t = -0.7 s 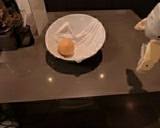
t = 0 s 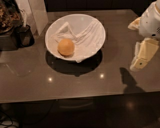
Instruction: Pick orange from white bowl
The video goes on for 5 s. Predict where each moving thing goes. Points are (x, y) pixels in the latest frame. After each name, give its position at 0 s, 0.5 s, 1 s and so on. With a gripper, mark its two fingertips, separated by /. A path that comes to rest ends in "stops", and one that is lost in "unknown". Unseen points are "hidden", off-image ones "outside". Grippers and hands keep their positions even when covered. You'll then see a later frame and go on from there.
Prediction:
robot gripper: (133, 69)/(129, 27) (120, 66)/(114, 26) (108, 64)/(99, 24) (101, 60)/(92, 22) (94, 56)/(86, 20) (88, 53)/(81, 19) (84, 50)/(77, 17) (80, 47)/(74, 16) (77, 45)/(72, 19) (74, 45)/(69, 23) (70, 47)/(65, 25)

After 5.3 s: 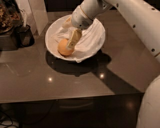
orange: (66, 47) (66, 47) (66, 47) (64, 46) (63, 46) (63, 46) (63, 46) (68, 42) (74, 36) (79, 34) (86, 33)
white paper liner: (78, 42) (77, 42) (77, 42) (75, 43) (72, 43) (72, 44) (72, 44) (75, 45) (76, 46) stops
robot gripper: (68, 48)/(63, 26) (66, 52)/(61, 32) (65, 54)/(61, 35) (66, 55)/(62, 38) (65, 55)/(62, 40) (65, 55)/(62, 41) (65, 55)/(62, 41) (70, 53)/(67, 38) (75, 49)/(73, 32) (78, 47)/(78, 30) (84, 48)/(85, 29)

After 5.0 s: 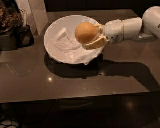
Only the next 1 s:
orange: (86, 33) (92, 35) (92, 35)
robot gripper: (84, 48)/(85, 29) (90, 50)/(91, 30) (90, 50)/(92, 31)

